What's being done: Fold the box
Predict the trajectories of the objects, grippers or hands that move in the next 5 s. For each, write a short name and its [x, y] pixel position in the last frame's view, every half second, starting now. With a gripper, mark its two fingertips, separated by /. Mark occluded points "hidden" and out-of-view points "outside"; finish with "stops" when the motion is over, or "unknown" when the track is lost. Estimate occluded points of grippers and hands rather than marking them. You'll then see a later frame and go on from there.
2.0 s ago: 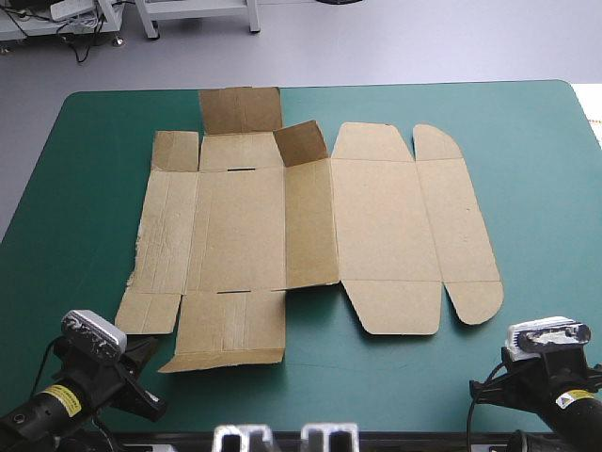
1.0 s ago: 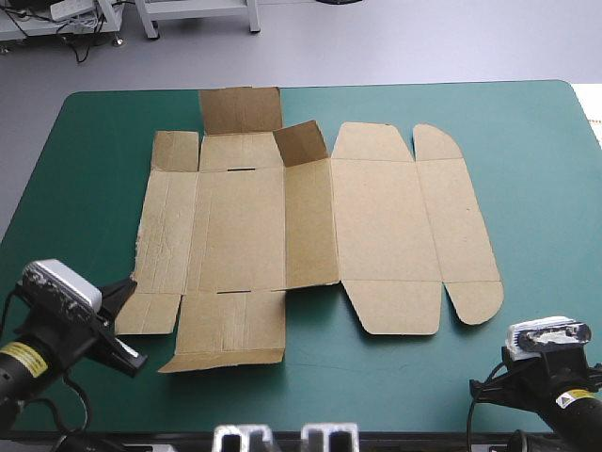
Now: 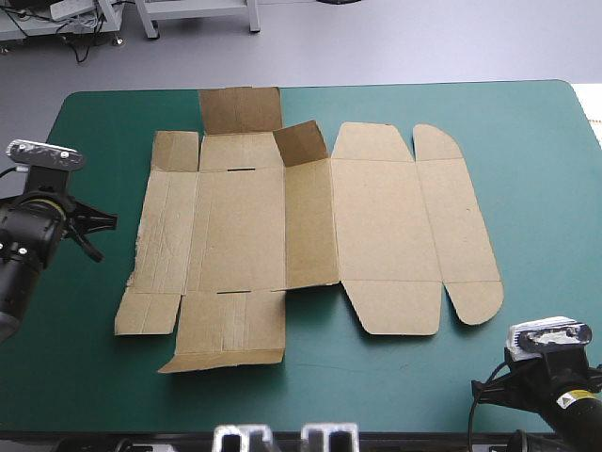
brown cardboard box: [307, 229] [307, 229] [307, 229] [307, 229] [307, 228] [308, 228] [312, 231] [324, 242] [336, 254] [342, 264] [343, 272]
left gripper: [64, 208]/[69, 210] [94, 234]/[95, 239] [111, 245]/[112, 251] [127, 252]/[112, 266] [152, 251]/[138, 266] [172, 252]/[162, 263] [187, 248]/[179, 253] [216, 211]/[211, 212] [246, 175]/[242, 171] [268, 158]/[265, 152] [282, 161]/[281, 155]

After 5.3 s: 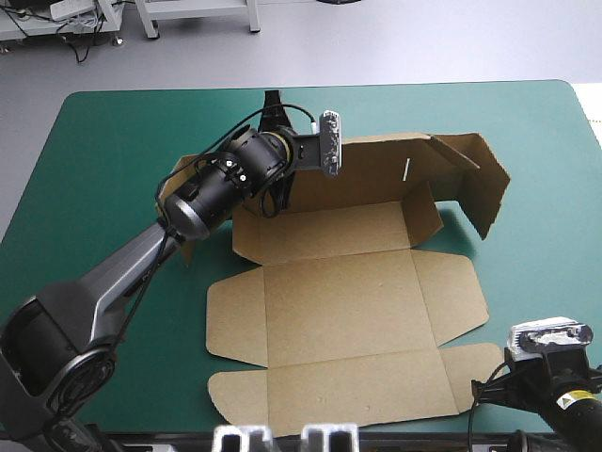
brown cardboard box: [344, 278] [346, 281] [347, 284] [348, 287] [348, 286] [348, 286] [344, 287] [339, 289] stops
left gripper: [293, 164]/[292, 157] [296, 170]/[295, 164] [299, 177]/[299, 170] [303, 183]/[303, 176] stops
right gripper: [517, 362]/[523, 361] [521, 283]/[526, 283] [524, 204]/[528, 206] [526, 127]/[529, 130] [467, 146]/[470, 150] [466, 157]/[470, 160] [458, 175]/[461, 179] [447, 195]/[450, 199] [440, 215]/[443, 220] [436, 235]/[438, 241] [433, 229]/[440, 250]

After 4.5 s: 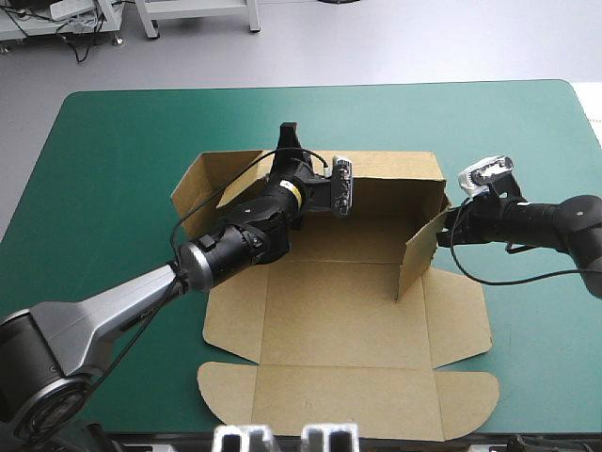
brown cardboard box: [336, 289] [336, 289] [336, 289] [337, 287] [339, 285] [341, 283] [359, 294] [376, 304] [370, 295] [362, 292] [351, 299]
left gripper: [305, 182]/[305, 175] [306, 182]/[306, 175] [306, 182]/[306, 175] [306, 182]/[306, 175] [309, 181]/[309, 174] [309, 181]/[309, 174] [339, 214]/[337, 199] [368, 247]/[365, 223] [330, 198]/[322, 174] [281, 168]/[273, 148] [218, 162]/[214, 151]
right gripper: [436, 235]/[438, 240] [434, 229]/[440, 249] [426, 229]/[439, 249] [418, 226]/[435, 246] [424, 207]/[434, 229] [429, 202]/[433, 227] [434, 201]/[436, 226] [439, 201]/[438, 226] [433, 200]/[432, 219] [425, 201]/[426, 215] [413, 205]/[419, 214]

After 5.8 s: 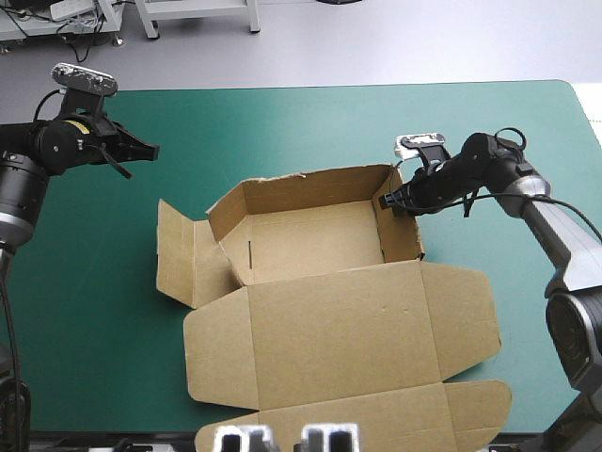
brown cardboard box: [334, 309] [334, 309] [334, 309] [334, 308] [339, 288] [351, 241] [352, 202] [340, 172] stops
left gripper: [120, 153]/[123, 157] [116, 161]/[119, 164] [113, 201]/[116, 204] [116, 202]/[118, 206] [120, 189]/[122, 193] [124, 159]/[126, 165] [135, 129]/[136, 134] [151, 97]/[153, 102] [171, 96]/[172, 101] [190, 99]/[192, 104] [208, 102]/[209, 107]
right gripper: [395, 212]/[408, 213] [399, 168]/[419, 177] [407, 147]/[428, 156] [401, 199]/[418, 202] [409, 198]/[424, 197] [427, 144]/[440, 146] [439, 98]/[451, 101] [443, 60]/[457, 65] [443, 55]/[457, 60] stops

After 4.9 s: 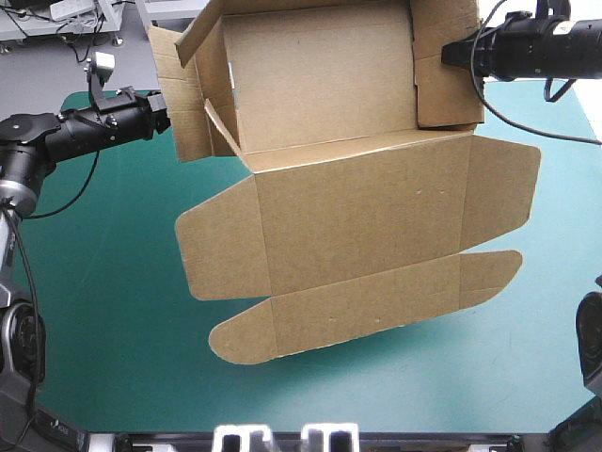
brown cardboard box: [343, 169] [346, 169] [340, 169] [314, 167] [298, 168] [314, 169] [333, 171] [348, 171] [358, 169] [368, 168] [368, 169]
left gripper: [208, 102]/[209, 106] [201, 98]/[202, 103] [157, 90]/[159, 95] [113, 96]/[115, 101] [122, 93]/[124, 98] [155, 77]/[157, 82] [184, 75]/[185, 80] [202, 84]/[203, 88] [215, 94]/[215, 99] [220, 99]/[221, 104] [221, 98]/[222, 104]
right gripper: [442, 55]/[455, 59] [444, 55]/[457, 60] [444, 55]/[458, 60] [434, 48]/[447, 53] [427, 42]/[440, 47] [430, 48]/[444, 53] [437, 54]/[450, 58] [444, 56]/[457, 61] [451, 56]/[464, 61] [454, 59]/[467, 63] [446, 63]/[458, 67]

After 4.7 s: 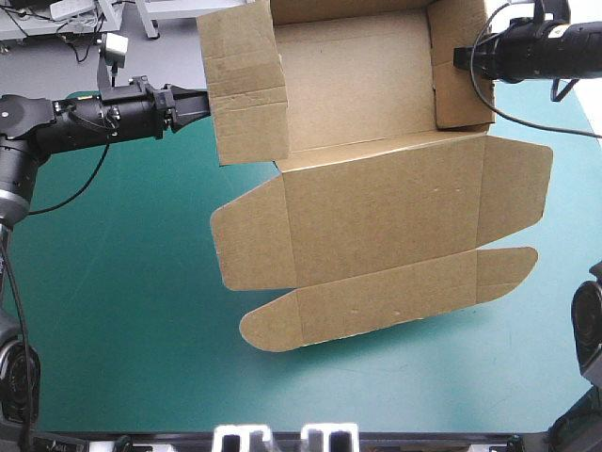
brown cardboard box: [373, 168] [365, 170] [360, 173] [355, 176] [346, 182] [337, 187] [328, 192] [319, 218] [308, 300] [311, 301] [314, 303]
left gripper: [220, 99]/[221, 104] [222, 98]/[223, 105] [226, 100]/[226, 107] [229, 102]/[229, 109] [225, 107]/[222, 115] [221, 112]/[215, 121] [219, 118]/[209, 127] [229, 142]/[215, 145] [241, 196]/[229, 194] [248, 204]/[230, 201] [255, 212]/[231, 207]
right gripper: [454, 60]/[467, 65] [440, 64]/[453, 68] [431, 66]/[444, 70] [422, 69]/[434, 73] [411, 75]/[423, 78] [399, 81]/[411, 84] [391, 89]/[403, 91] [393, 126]/[406, 128] [388, 208]/[399, 208] [384, 210]/[398, 210] [380, 212]/[396, 212]

